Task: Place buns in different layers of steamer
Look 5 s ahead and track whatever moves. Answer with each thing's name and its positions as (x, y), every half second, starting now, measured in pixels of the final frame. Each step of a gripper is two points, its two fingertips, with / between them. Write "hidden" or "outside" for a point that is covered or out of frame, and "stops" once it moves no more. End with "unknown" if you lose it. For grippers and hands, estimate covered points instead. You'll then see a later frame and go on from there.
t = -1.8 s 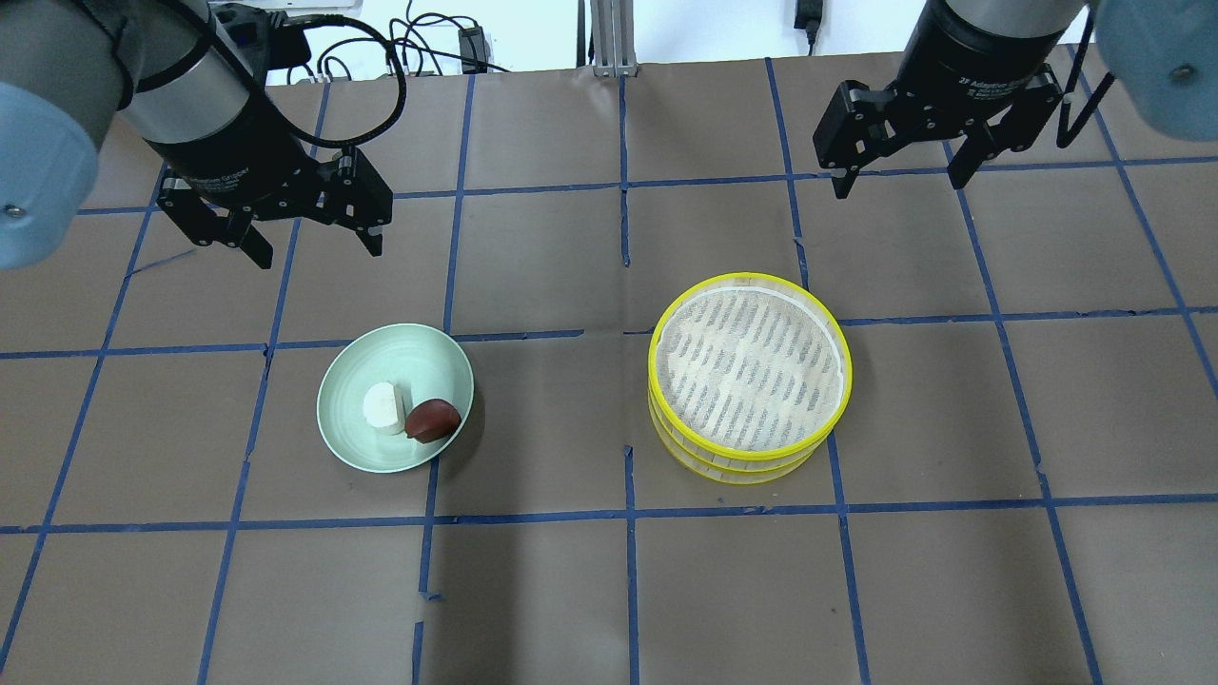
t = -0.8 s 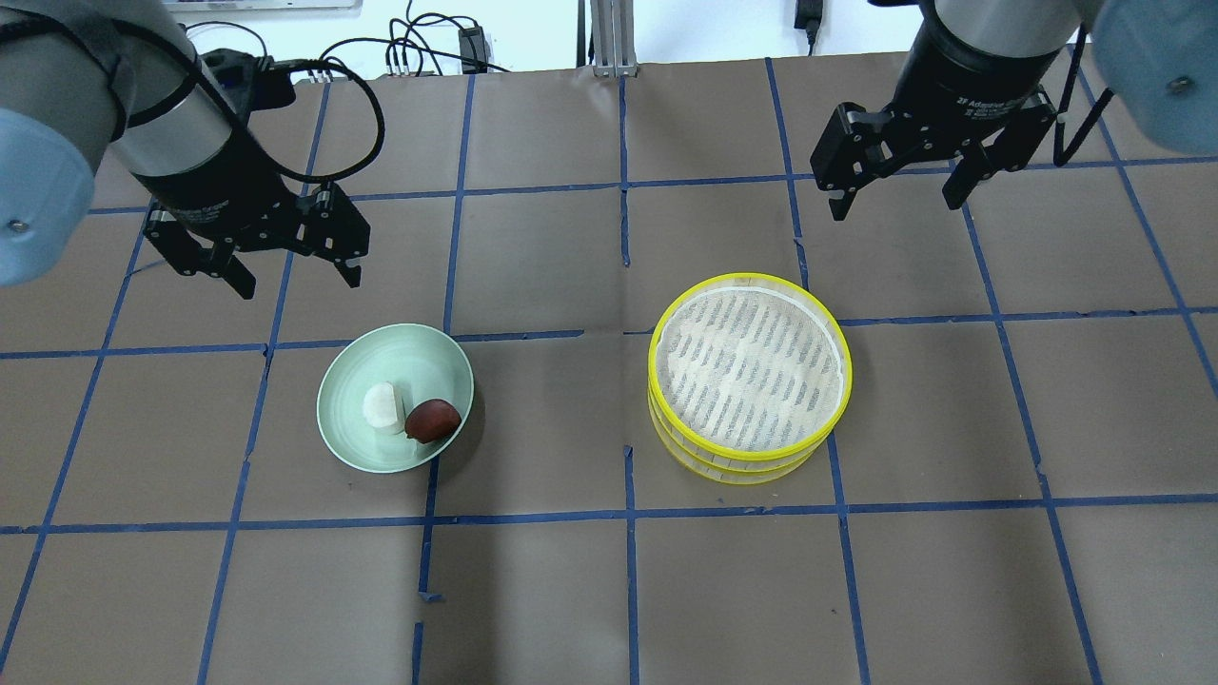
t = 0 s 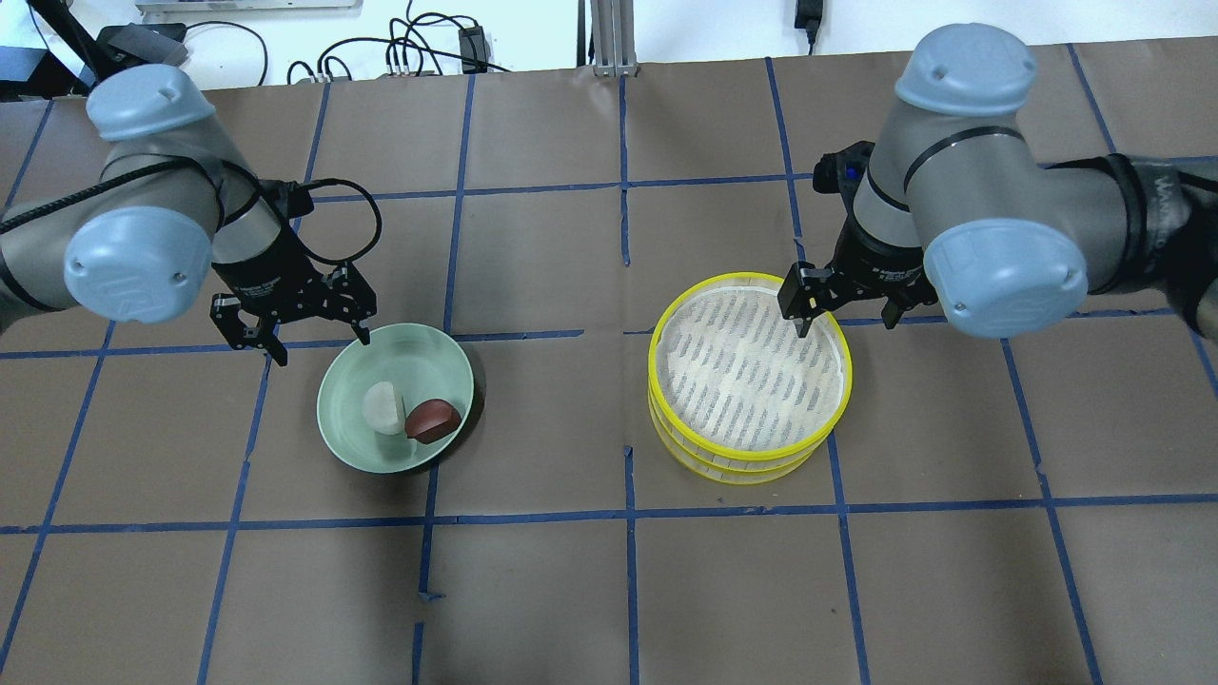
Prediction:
white bun: (383, 405) (383, 405) (383, 405) (383, 405) (377, 409) (362, 380) (381, 337) (475, 334) (631, 344) (675, 349) (702, 352)
yellow-rimmed steamer layer: (750, 371) (750, 371) (750, 371) (750, 371) (746, 363) (762, 344) (881, 315) (950, 315) (975, 329) (973, 331) (945, 333)
robot's left gripper: (288, 361)/(364, 341) (313, 398)/(385, 376) (325, 403)/(394, 380) (337, 405)/(400, 384) (361, 403)/(383, 396) (353, 367)/(359, 365) (367, 319)/(373, 317) (495, 317)/(501, 314) (616, 328)/(620, 326) (673, 352)/(678, 349) (640, 345)/(689, 316)
robot's right gripper: (804, 327)/(883, 320) (801, 342)/(875, 336) (803, 357)/(868, 352) (809, 359)/(861, 355) (834, 356)/(845, 355) (855, 337)/(862, 336) (976, 298)/(983, 297) (1058, 302)/(1066, 301) (1068, 313)/(1075, 312) (1065, 317)/(1072, 316) (1058, 317)/(1065, 316)

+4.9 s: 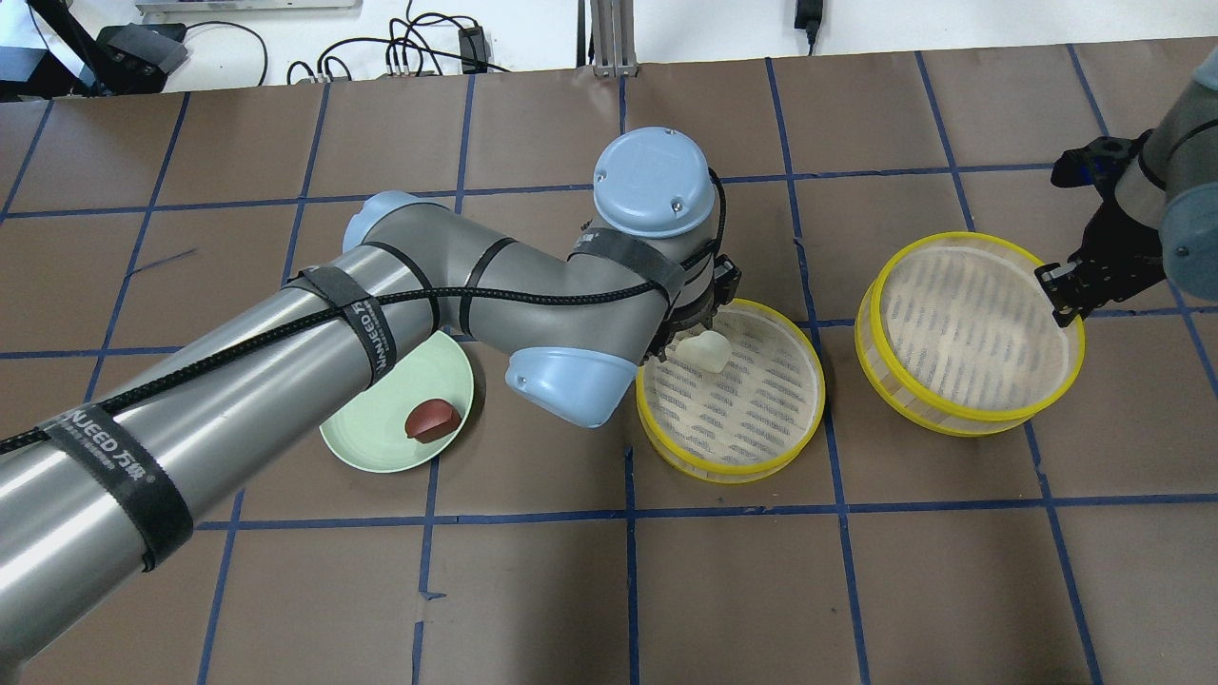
dark brown bun: (432, 419) (432, 419) (432, 419) (432, 419) (432, 419) (430, 410) (426, 390) (421, 331) (514, 303) (626, 299) (671, 304)
yellow-rimmed steamer layer: (971, 333) (886, 333) (816, 338) (776, 354) (740, 367) stops
robot's left gripper: (661, 351)/(698, 325) (513, 308)/(588, 286) (397, 357)/(473, 342) (386, 409)/(458, 393) (396, 413)/(463, 397) (411, 413)/(451, 404) (419, 382)/(426, 381) (413, 321)/(418, 319) (500, 291)/(506, 289) (627, 290)/(632, 287) (678, 307)/(704, 284)
robot's right gripper: (1061, 318)/(1068, 317) (1016, 310)/(1023, 309) (886, 309)/(893, 307) (836, 327)/(843, 325) (827, 332)/(834, 330) (825, 335)/(831, 332) (824, 336)/(830, 333) (819, 340)/(839, 333) (802, 333)/(863, 311) (821, 258)/(892, 239) (848, 184)/(933, 176)

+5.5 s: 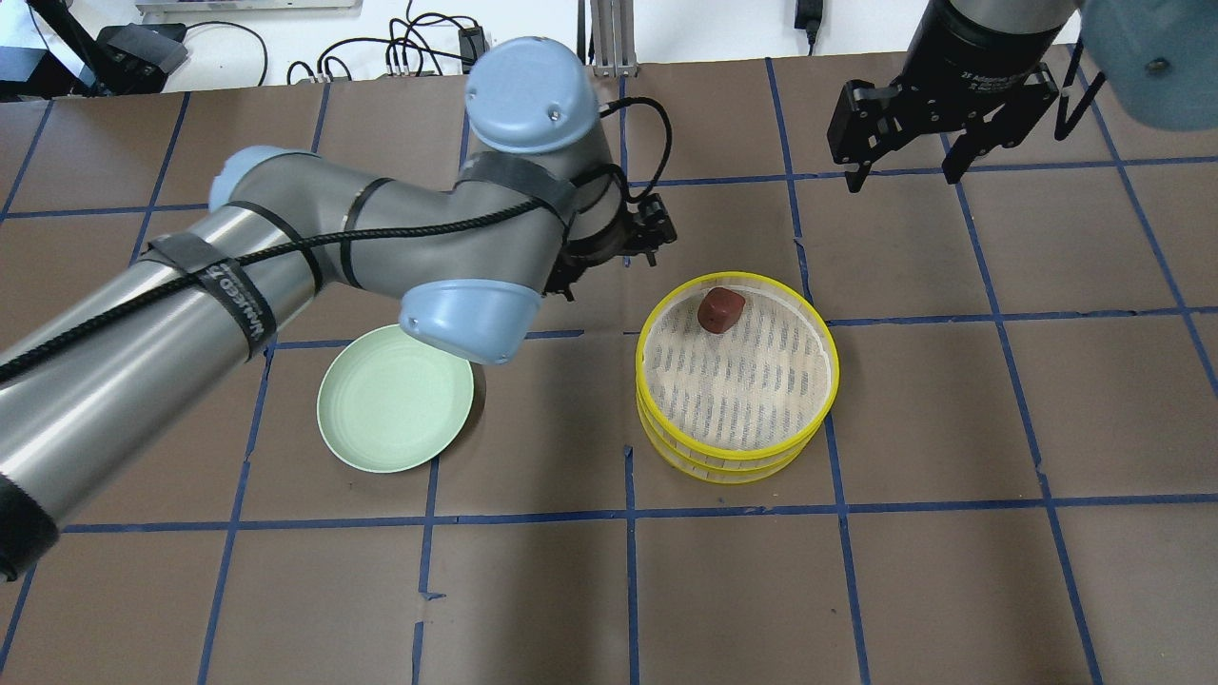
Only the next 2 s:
robot's left gripper: (571, 292)/(645, 259) (321, 250)/(408, 238) (207, 260)/(308, 242) (224, 285)/(326, 271) (250, 291)/(350, 282)

